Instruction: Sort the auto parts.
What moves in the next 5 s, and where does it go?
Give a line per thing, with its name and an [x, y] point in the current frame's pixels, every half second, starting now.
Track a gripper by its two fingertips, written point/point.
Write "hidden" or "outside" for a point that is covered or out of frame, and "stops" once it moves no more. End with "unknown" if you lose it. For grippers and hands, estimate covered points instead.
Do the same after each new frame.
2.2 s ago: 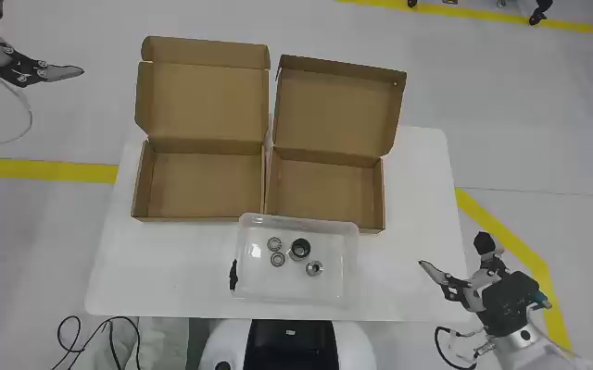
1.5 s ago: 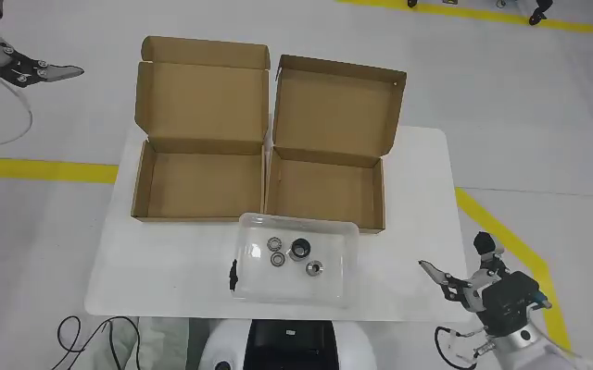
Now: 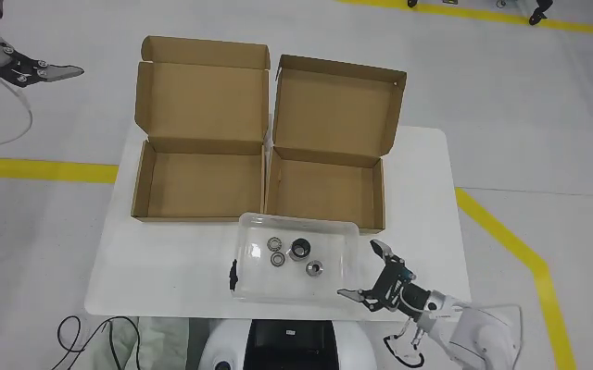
large dark metal sleeve: [299, 250] [299, 250] [299, 250] [299, 250] [299, 250] [299, 250] [299, 250] [298, 248] [292, 236] [290, 210] [292, 176]
robot's right gripper: [338, 298]/[370, 241] [338, 298]/[370, 242] [330, 297]/[360, 240] [305, 290]/[323, 232] [295, 279]/[309, 232] [289, 277]/[302, 233] [290, 271]/[300, 240] [291, 260]/[296, 243] [286, 249]/[292, 230] [287, 229]/[294, 207] [284, 195]/[291, 169]

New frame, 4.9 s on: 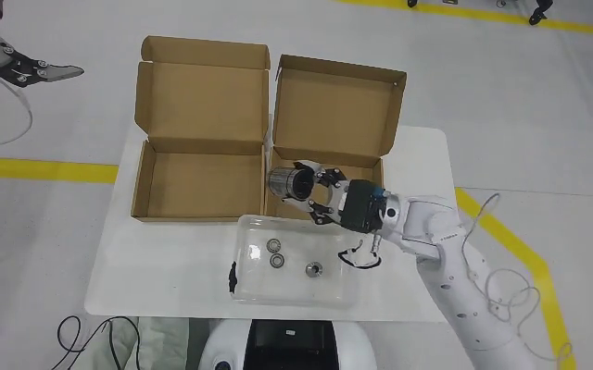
large dark metal sleeve: [291, 183] [300, 150] [317, 139] [321, 147] [321, 170] [314, 185] stops
robot's right gripper: [284, 201]/[291, 176] [293, 171]/[304, 140] [310, 162]/[322, 128] [312, 169]/[323, 140] [314, 186]/[323, 165] [306, 196]/[314, 179] [303, 194]/[311, 180] [300, 191]/[308, 179] [299, 193]/[313, 173] [290, 202]/[315, 157] [282, 242]/[300, 181]

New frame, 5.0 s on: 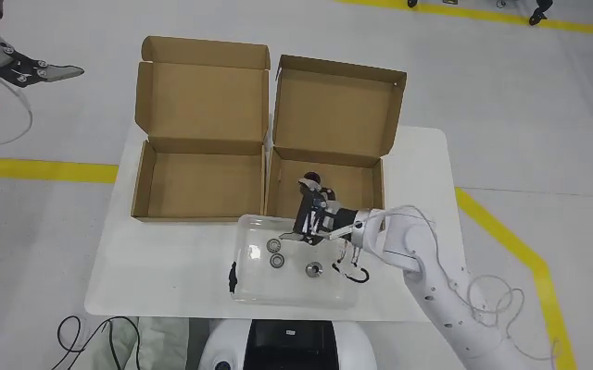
small silver metal cylinder: [314, 269] [314, 269] [314, 269] hidden hidden hidden hidden [286, 226] [291, 206] [297, 182] [309, 178]
robot's right gripper: [282, 242]/[300, 181] [300, 281]/[312, 223] [304, 289]/[316, 240] [307, 291]/[319, 248] [306, 291]/[315, 256] [305, 275]/[306, 268] [293, 260]/[296, 253] [283, 243]/[285, 234] [288, 213]/[290, 203] [296, 194]/[298, 182] [303, 189]/[306, 178]

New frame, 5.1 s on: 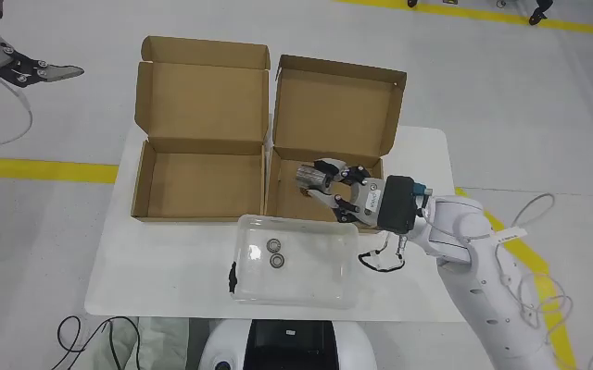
small silver metal cylinder: [311, 178] [322, 186] [329, 192] [330, 195] [330, 194] hidden hidden hidden hidden hidden [328, 191]
robot's right gripper: [307, 190]/[310, 180] [315, 196]/[318, 187] [324, 197]/[328, 191] [324, 200]/[328, 195] [325, 198]/[329, 193] [321, 195]/[325, 190] [316, 196]/[329, 180] [318, 192]/[332, 174] [278, 229]/[286, 201] [266, 261]/[271, 233] [266, 270]/[271, 240]

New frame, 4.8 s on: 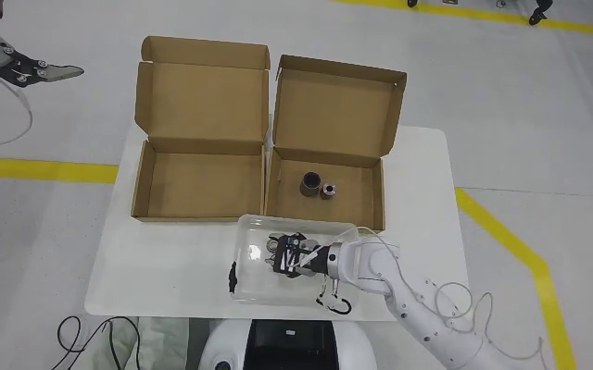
steel ball bearing: [277, 261] hidden hidden hidden hidden hidden hidden hidden [284, 292] stops
robot's right gripper: [266, 267]/[271, 242] [266, 270]/[271, 240] [266, 269]/[272, 240] [266, 269]/[272, 241] [263, 265]/[271, 237] [266, 250]/[267, 247] [263, 246]/[263, 244] [267, 244]/[267, 244] [272, 274]/[276, 246] [271, 284]/[275, 252] [271, 266]/[272, 261]

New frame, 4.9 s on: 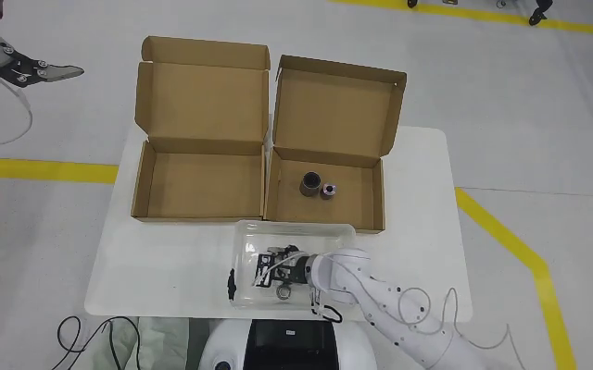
steel ball bearing: hidden hidden hidden [266, 198] [268, 160] [272, 133] [276, 131] [263, 158] [251, 177] [245, 181] hidden
robot's right gripper: [271, 272]/[272, 258] [265, 257]/[266, 251] [260, 245]/[261, 239] [260, 208]/[262, 201] [260, 173]/[262, 163] [266, 144]/[269, 134] [268, 144]/[271, 133] [265, 167]/[267, 159] [243, 187]/[244, 181] [235, 189]/[237, 183] [227, 193]/[229, 188]

